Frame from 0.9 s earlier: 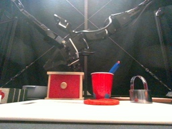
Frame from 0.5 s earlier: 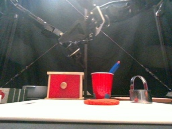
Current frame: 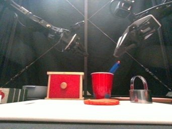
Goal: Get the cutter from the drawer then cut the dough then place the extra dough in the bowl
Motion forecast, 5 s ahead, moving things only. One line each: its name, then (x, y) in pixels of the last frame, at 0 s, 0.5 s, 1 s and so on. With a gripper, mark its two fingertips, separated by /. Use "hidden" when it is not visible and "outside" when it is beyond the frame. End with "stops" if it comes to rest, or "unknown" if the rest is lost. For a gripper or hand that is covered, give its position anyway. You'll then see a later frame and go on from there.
metal cookie cutter with handle: (141, 91) (141, 91) (141, 91) (130, 84) (111, 83) (102, 83) (101, 83) (103, 86) (102, 85) (100, 85) (100, 86)
robot's left gripper: (85, 51)/(87, 50) (83, 34)/(86, 31) (75, 39)/(76, 31) (73, 45)/(73, 38) (69, 51)/(68, 45) (64, 53)/(63, 48) (62, 55)/(61, 50) (62, 56)/(60, 51) stops
robot's right gripper: (117, 51)/(116, 52) (145, 59)/(132, 64) (145, 75)/(131, 77) (132, 74)/(127, 74) (104, 68)/(102, 69) (94, 61)/(92, 63) (94, 70)/(92, 71) (96, 71)/(93, 71) (93, 67)/(91, 68) (94, 72)/(92, 72) (89, 68)/(83, 71)

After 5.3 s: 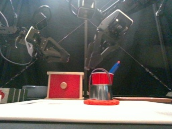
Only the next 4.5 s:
robot's left gripper: (65, 54)/(65, 48) (78, 51)/(78, 43) (85, 62)/(88, 56) (85, 68)/(88, 63) (85, 71)/(88, 68) (86, 71)/(88, 68) (85, 82)/(87, 81) (84, 88)/(86, 88) (86, 81)/(89, 79) (90, 71)/(94, 69)
robot's right gripper: (92, 60)/(86, 64) (112, 49)/(103, 54) (114, 67)/(104, 70) (113, 66)/(103, 69) (114, 71)/(104, 73) (110, 74)/(104, 75) (111, 83)/(106, 83) (114, 95)/(109, 95) (114, 91)/(109, 91) (114, 86)/(106, 86)

